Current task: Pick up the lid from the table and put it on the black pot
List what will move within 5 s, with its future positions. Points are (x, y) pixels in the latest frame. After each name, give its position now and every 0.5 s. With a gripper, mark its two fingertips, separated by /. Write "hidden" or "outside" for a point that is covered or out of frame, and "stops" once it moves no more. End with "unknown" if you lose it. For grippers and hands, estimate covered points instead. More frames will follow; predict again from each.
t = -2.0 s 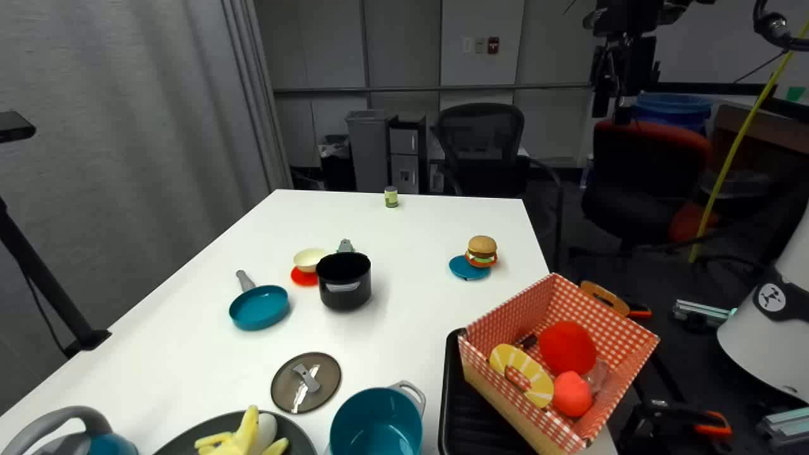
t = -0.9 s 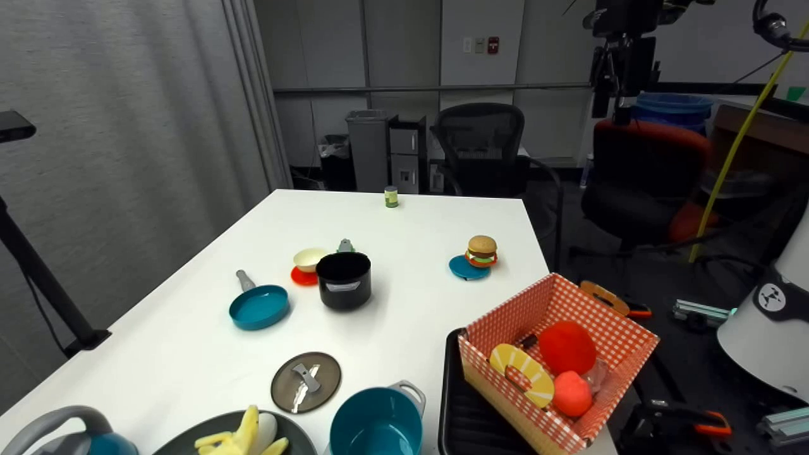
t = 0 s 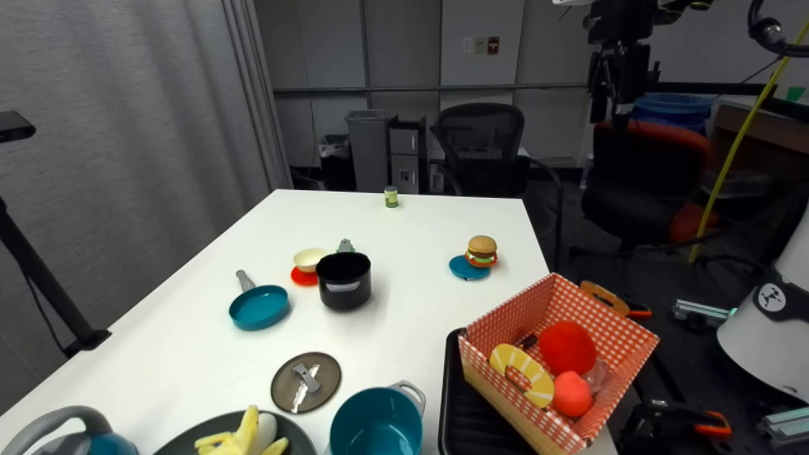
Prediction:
gripper: (597, 122)/(616, 131) (583, 143)/(602, 158) (547, 169)/(565, 192) (509, 202)/(523, 233) (473, 237)/(485, 273) (438, 250)/(445, 285) (413, 255)/(417, 290) (404, 258)/(407, 297) (405, 258)/(407, 297) (405, 267)/(408, 306) (371, 291)/(374, 331)

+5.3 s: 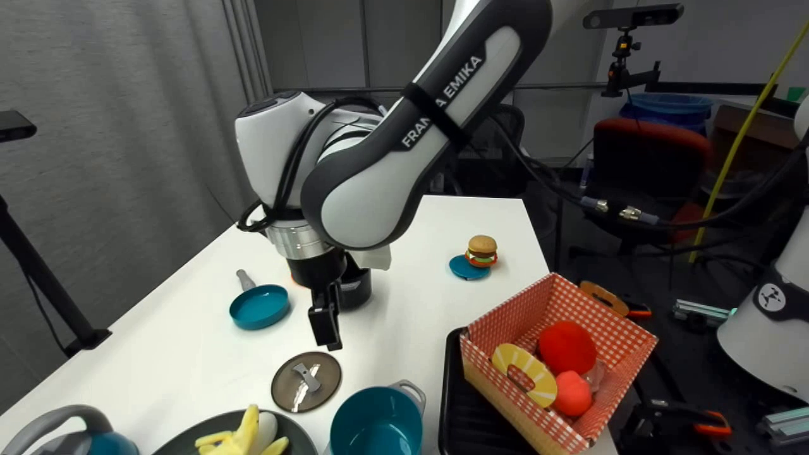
gripper: (339, 302)/(338, 345) (305, 317)/(292, 363) (294, 339)/(259, 387) (288, 352)/(239, 395) (309, 314)/(264, 345) (312, 315)/(266, 346) (319, 332)/(274, 365) (331, 338)/(288, 371) (329, 351)/(295, 381) (309, 366)/(300, 374) (307, 365)/(301, 370)

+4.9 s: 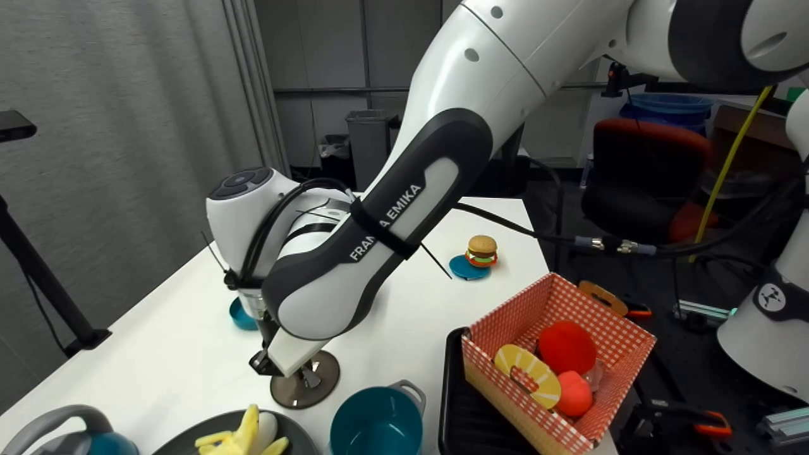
glass pot lid: (305, 378) (303, 356) (302, 335) (297, 320) (293, 303) (296, 282) (314, 271) (333, 259) (348, 246) (358, 237) (353, 249)
gripper: (307, 366)/(301, 372) (306, 348)/(299, 353) (305, 325)/(298, 329) (300, 311)/(293, 315) (295, 293)/(288, 297) (300, 272)/(293, 275) (316, 263)/(309, 265) (335, 251)/(328, 253) (358, 235)/(351, 236) (364, 229)/(357, 230) (357, 242)/(351, 243)

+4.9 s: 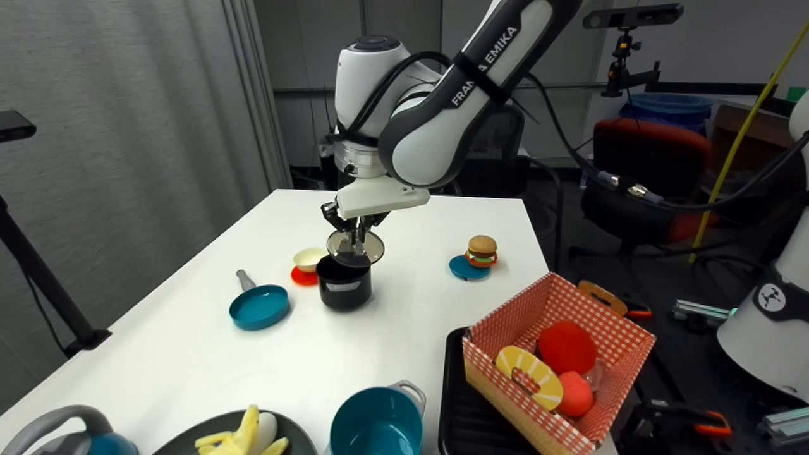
glass pot lid: (355, 246) (341, 260) (334, 262) (330, 270) (328, 275) (333, 272) (340, 271) stops
gripper: (359, 239)/(353, 240) (342, 253)/(336, 255) (336, 251)/(330, 253) (333, 264)/(327, 267) (330, 268)/(324, 271) (335, 264)/(330, 267) (342, 263)/(336, 265) (348, 262)/(342, 264) (357, 261)/(343, 267) (369, 256)/(333, 270) (369, 257)/(330, 272)

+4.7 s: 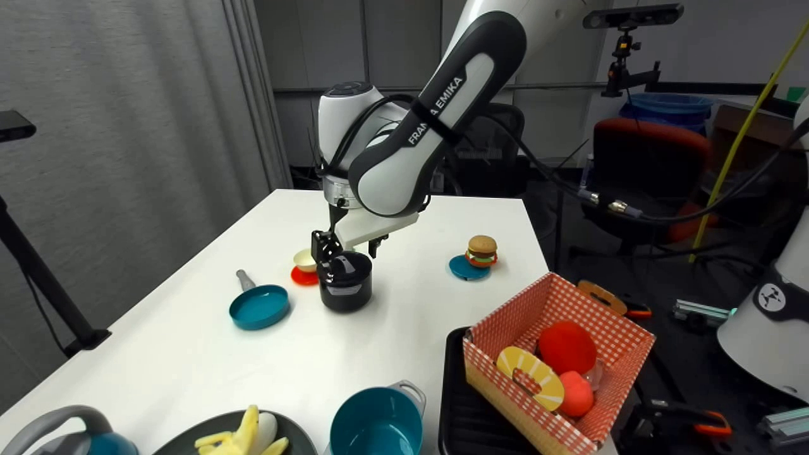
gripper: (371, 255)/(333, 271) (366, 258)/(327, 275) (372, 264)/(331, 285) (391, 262)/(355, 289) (410, 250)/(380, 281) (437, 235)/(414, 271) (454, 225)/(443, 262) (466, 224)/(467, 257) (485, 233)/(492, 268) (502, 242)/(512, 279) (511, 242)/(524, 280)

